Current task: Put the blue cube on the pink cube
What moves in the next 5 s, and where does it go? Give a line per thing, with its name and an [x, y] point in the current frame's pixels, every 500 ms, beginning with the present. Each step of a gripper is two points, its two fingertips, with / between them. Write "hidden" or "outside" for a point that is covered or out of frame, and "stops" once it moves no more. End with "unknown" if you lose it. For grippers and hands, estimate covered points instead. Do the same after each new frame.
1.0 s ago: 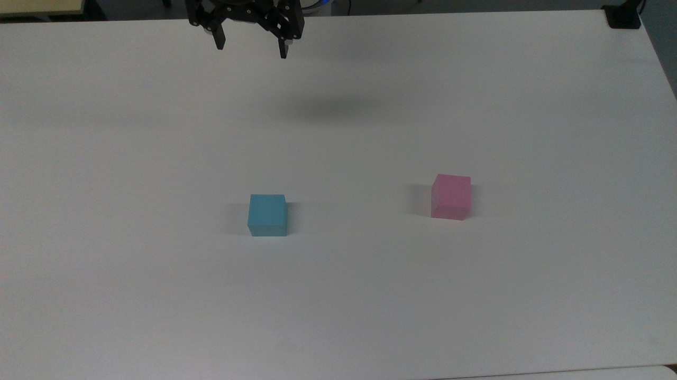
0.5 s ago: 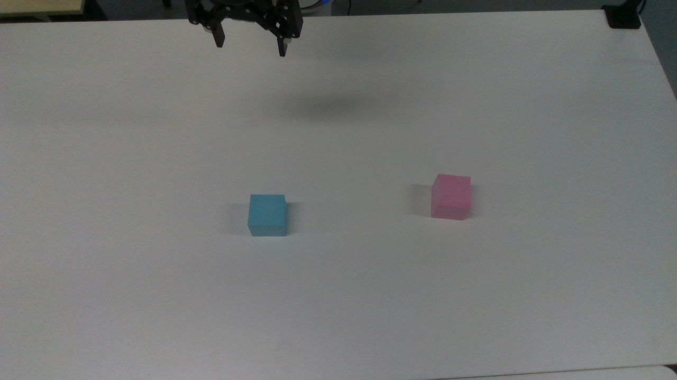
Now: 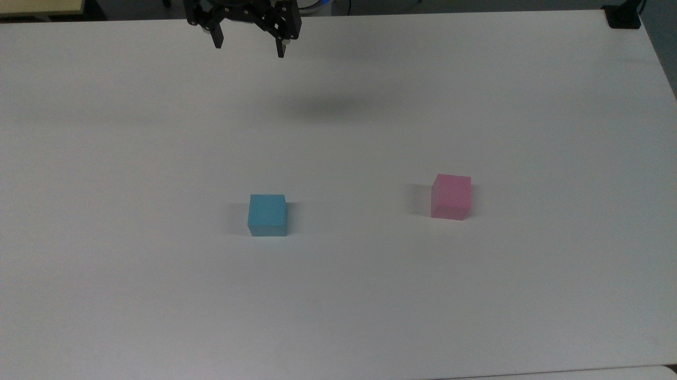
blue cube: [268, 215] [268, 215] [268, 215] [268, 216] [273, 224] [277, 225] [278, 225] [284, 226] [355, 211] [423, 192] [459, 179]
gripper: [221, 45]/[278, 53] [224, 104]/[279, 110] [232, 171]/[283, 174] [253, 199]/[301, 201] [259, 209]/[291, 211] [252, 204]/[300, 208] [250, 204]/[298, 208] [263, 217]/[293, 222] [336, 206]/[367, 207] [402, 186]/[435, 186] [444, 173]/[476, 172]

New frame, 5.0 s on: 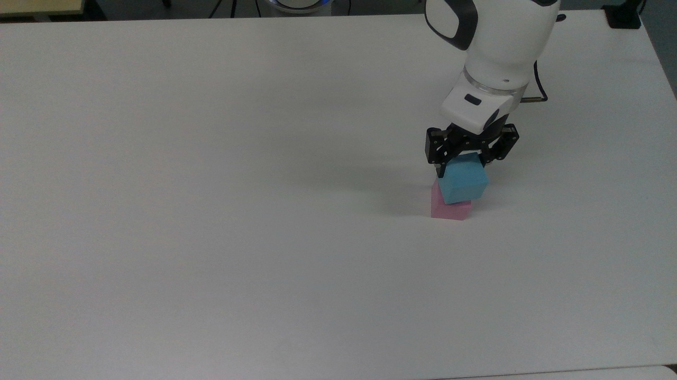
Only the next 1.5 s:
gripper: [444, 173]/[477, 171] [437, 172]/[486, 170] [396, 105]/[451, 102] [239, 48]/[300, 48]

